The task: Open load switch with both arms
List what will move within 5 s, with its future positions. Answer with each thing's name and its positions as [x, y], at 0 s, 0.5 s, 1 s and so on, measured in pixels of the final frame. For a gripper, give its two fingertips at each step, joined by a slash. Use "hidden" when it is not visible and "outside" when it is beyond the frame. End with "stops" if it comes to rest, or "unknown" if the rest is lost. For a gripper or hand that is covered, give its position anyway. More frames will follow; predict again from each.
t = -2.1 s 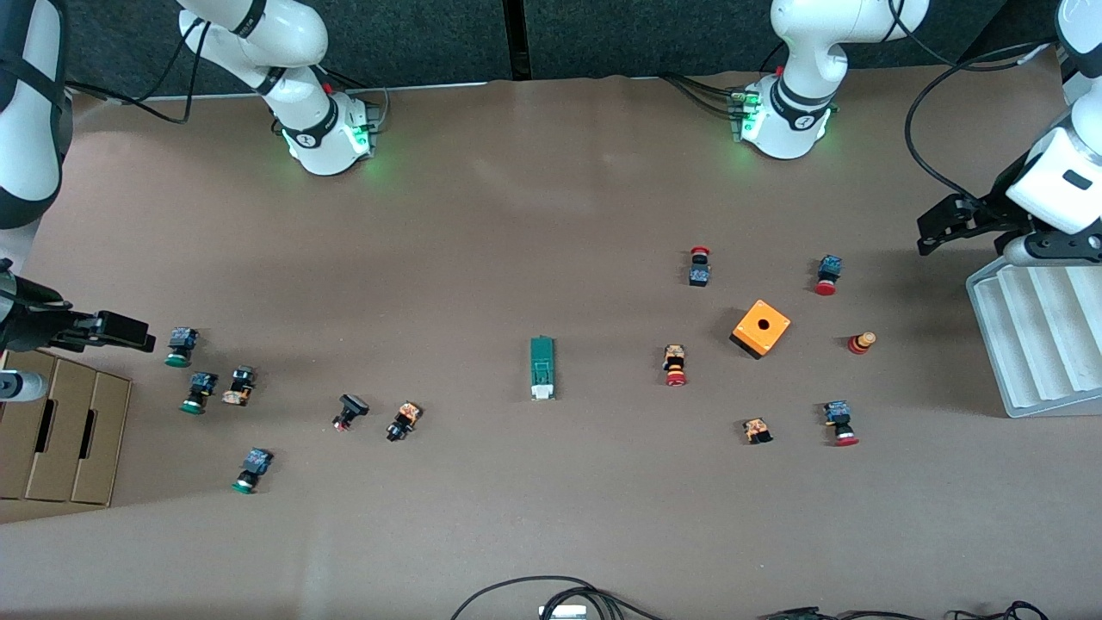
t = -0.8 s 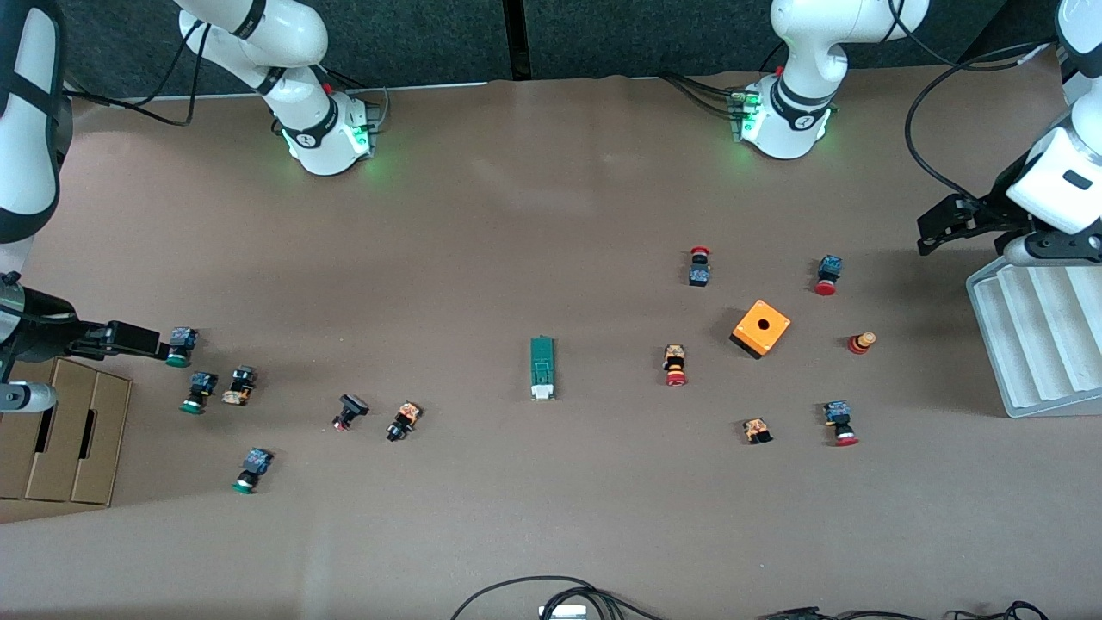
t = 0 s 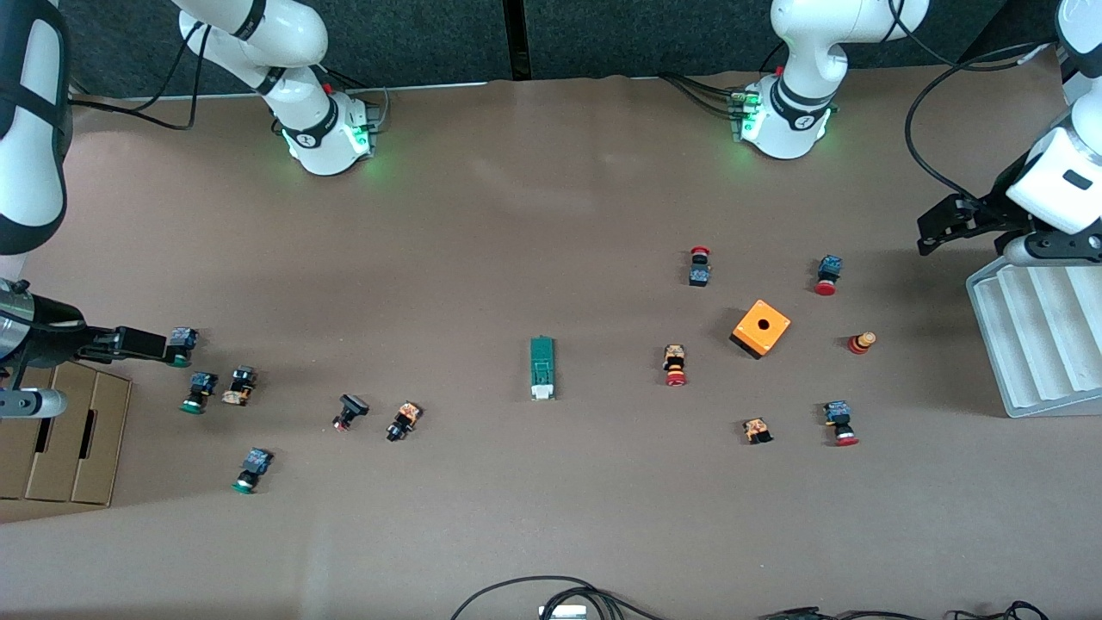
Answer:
robot's left gripper: [924, 250]/[995, 249] [923, 249]/[995, 248] [923, 249]/[994, 248] [923, 249]/[994, 248] [923, 249]/[993, 248] [853, 249]/[922, 250] [727, 266]/[791, 261] [635, 292]/[694, 280] [565, 292]/[619, 277] [530, 295]/[580, 282] [524, 304]/[572, 294]
robot's right gripper: [115, 357]/[172, 357] [128, 361]/[185, 360] [132, 368]/[189, 366] [157, 377]/[212, 374] [194, 389]/[247, 384] [193, 398]/[246, 394] [191, 400]/[244, 397] [200, 393]/[250, 389] stops

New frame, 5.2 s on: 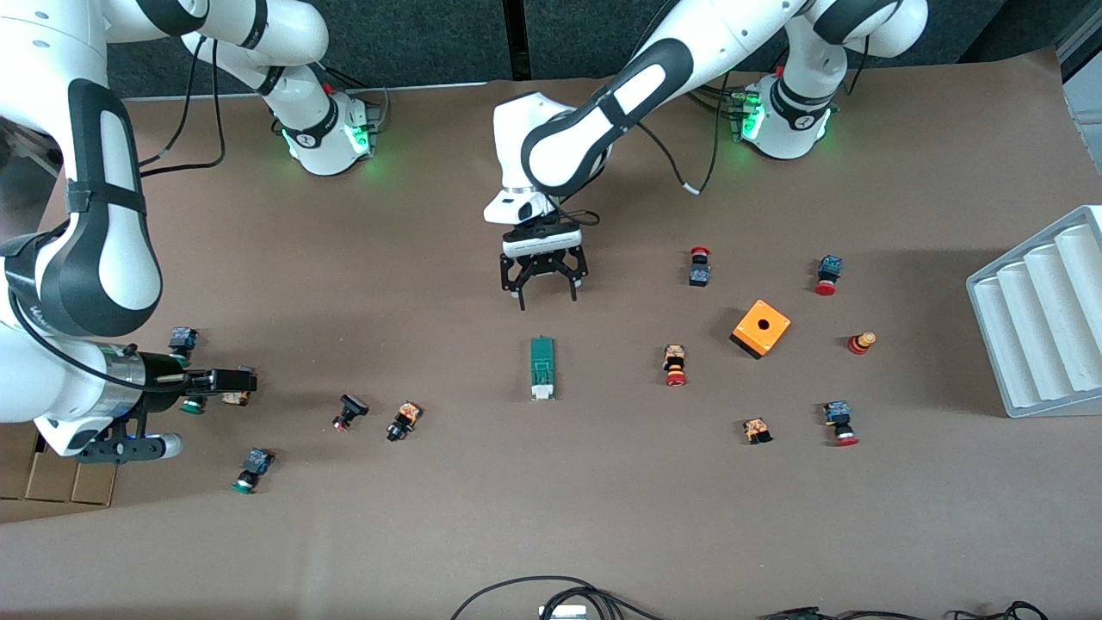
robot's left gripper: [524, 312]/[571, 303] [521, 311]/[567, 304] [522, 317]/[567, 312] [526, 325]/[570, 320] [520, 329]/[564, 326] [520, 336]/[563, 334] [523, 344]/[564, 342] [521, 351]/[558, 350] stops
robot's right gripper: [204, 389]/[254, 385] [201, 392]/[252, 387] [196, 394]/[246, 389] [220, 408]/[272, 399] [259, 412]/[311, 397] [321, 442]/[370, 420] [394, 436]/[438, 404] [425, 448]/[451, 401] [477, 438]/[496, 389] [504, 435]/[516, 388] [524, 430]/[533, 384]

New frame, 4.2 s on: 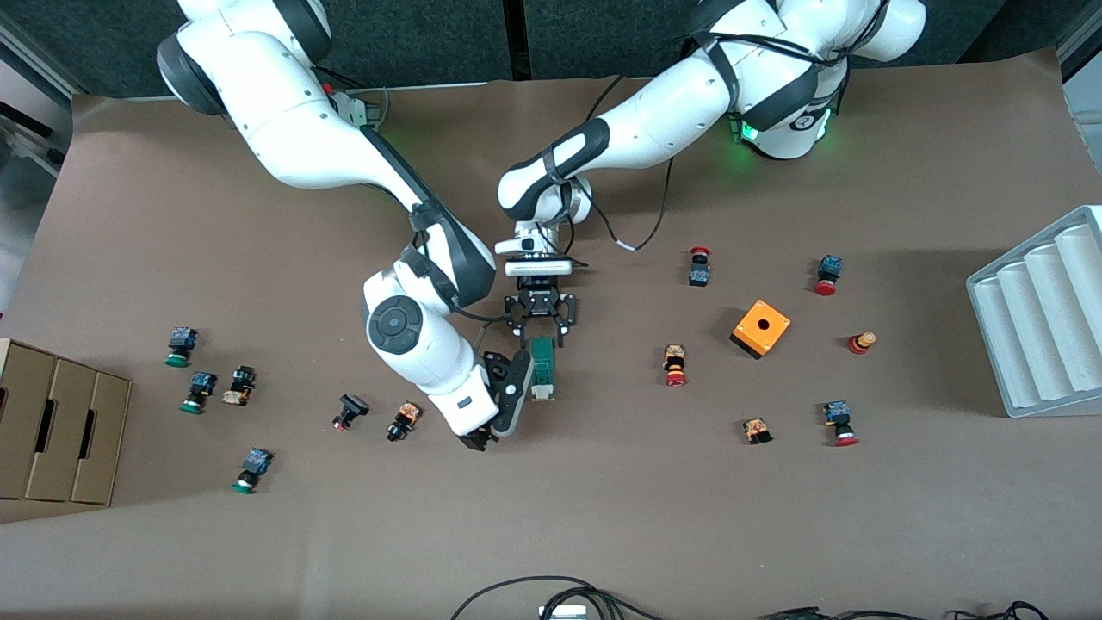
robot's right gripper: [493, 437]/[509, 389] [514, 430]/[524, 384] [529, 429]/[537, 385] [535, 424]/[541, 382] [536, 422]/[541, 386] [539, 419]/[543, 387] [537, 423]/[542, 385] [535, 426]/[542, 384] [539, 419]/[544, 387] [540, 413]/[545, 387] [544, 407]/[547, 389]

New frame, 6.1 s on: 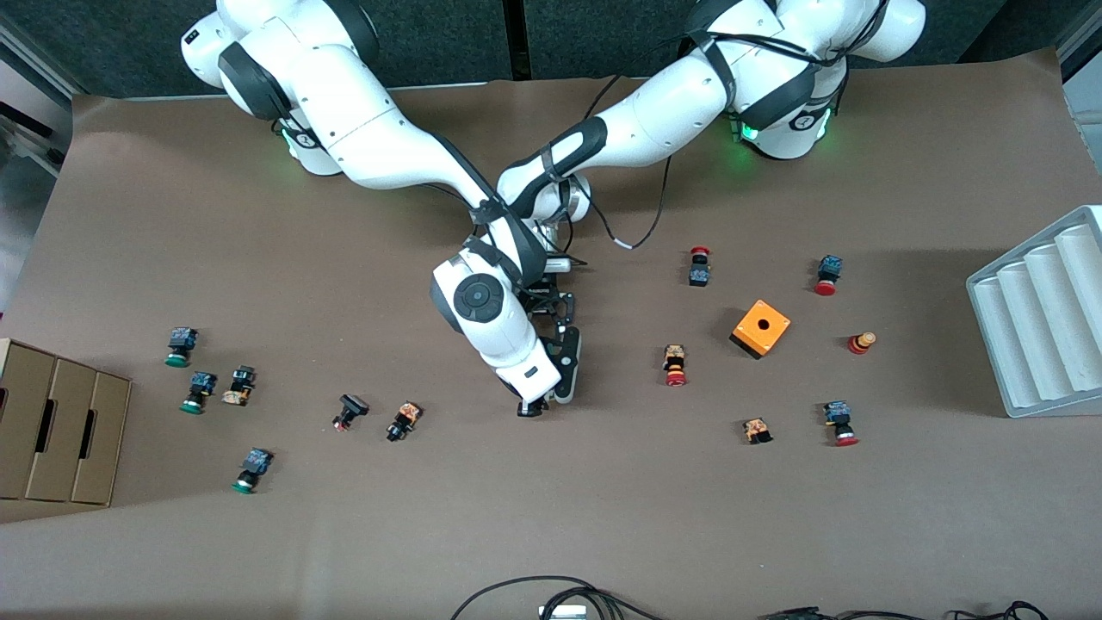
robot's right gripper: [544, 407]/[547, 390] [543, 406]/[546, 390] [541, 403]/[544, 388] [542, 401]/[544, 386] [542, 399]/[545, 384] [543, 396]/[545, 381] [545, 385]/[547, 370] [545, 381]/[547, 366] stops

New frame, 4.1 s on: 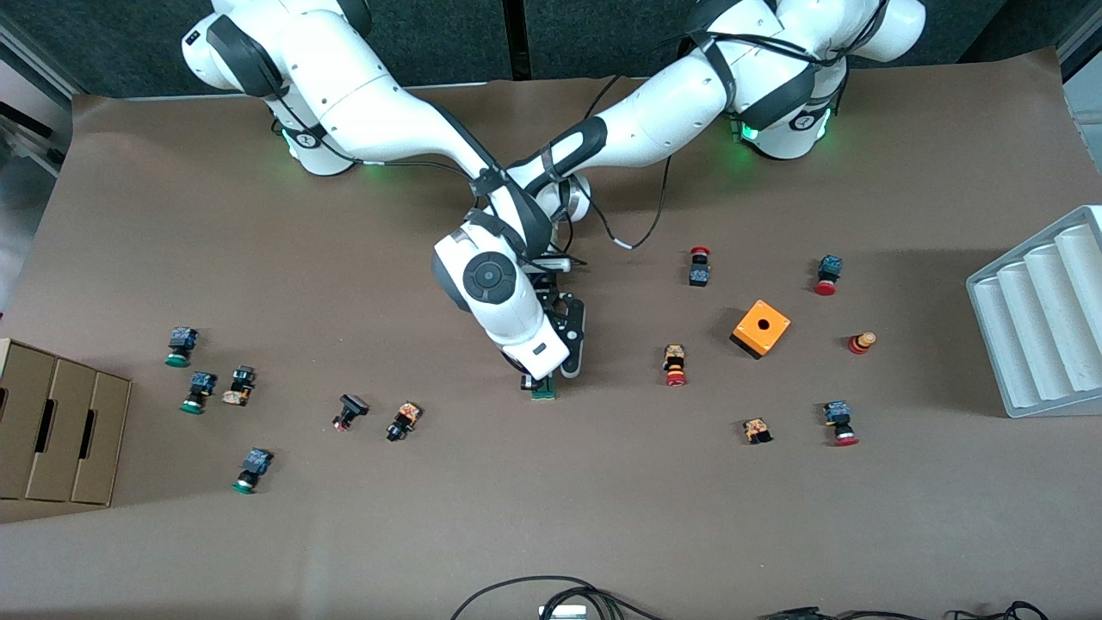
robot's right gripper: [543, 376]/[545, 362] [542, 375]/[544, 360] [545, 372]/[546, 357] [543, 368]/[545, 354] [541, 365]/[543, 350] [541, 364]/[542, 350] [539, 363]/[541, 348] [538, 360]/[539, 346] stops

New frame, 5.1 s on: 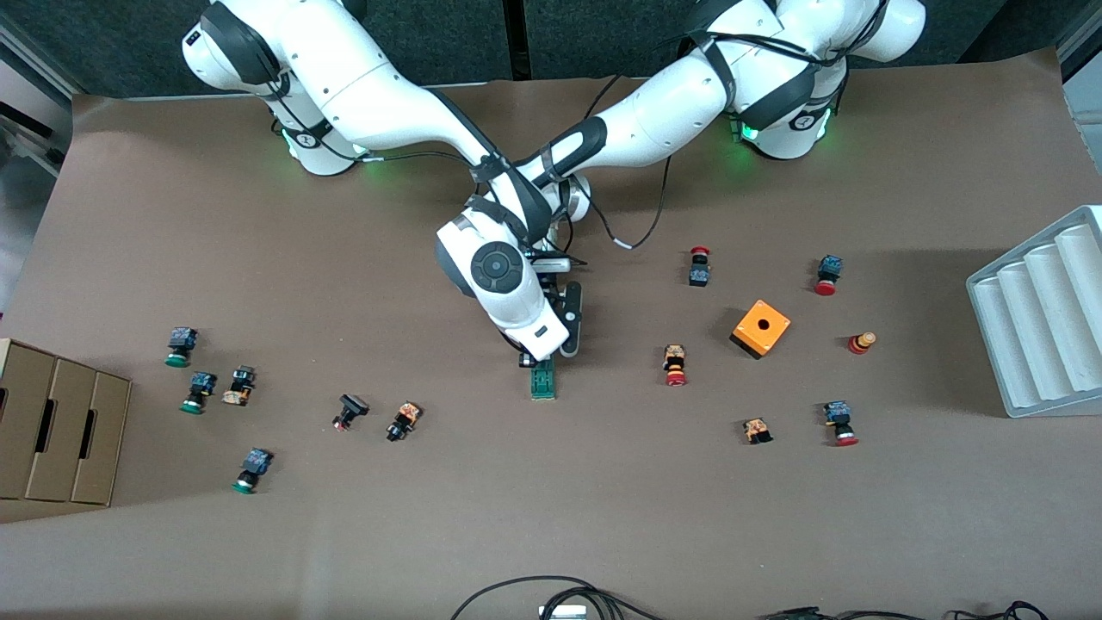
robot's right gripper: [537, 352]/[539, 337] [537, 352]/[539, 337] [538, 352]/[539, 337] [538, 351]/[539, 337] [539, 354]/[541, 335] [540, 360]/[547, 315] [537, 350]/[552, 303] [512, 348]/[544, 302] [390, 395]/[438, 353] [305, 411]/[359, 375] [214, 425]/[272, 400]

